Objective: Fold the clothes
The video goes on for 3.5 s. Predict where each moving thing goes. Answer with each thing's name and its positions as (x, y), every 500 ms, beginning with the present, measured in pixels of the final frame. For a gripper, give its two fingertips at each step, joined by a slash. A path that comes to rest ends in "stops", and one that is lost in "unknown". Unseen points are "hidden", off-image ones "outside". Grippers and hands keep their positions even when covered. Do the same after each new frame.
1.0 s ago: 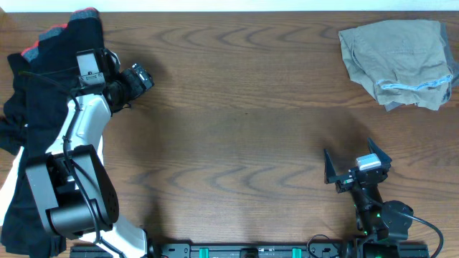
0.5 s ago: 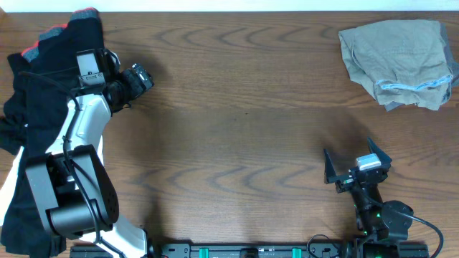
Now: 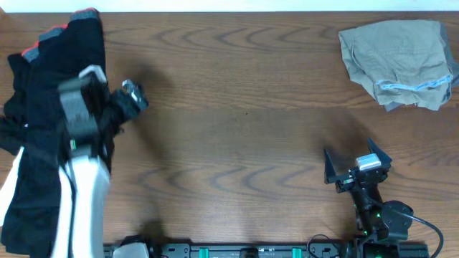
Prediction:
robot's left gripper: (112, 105)/(140, 88) (123, 133)/(160, 131) (126, 142)/(163, 143) (125, 144)/(163, 145) (130, 144)/(167, 145) stops

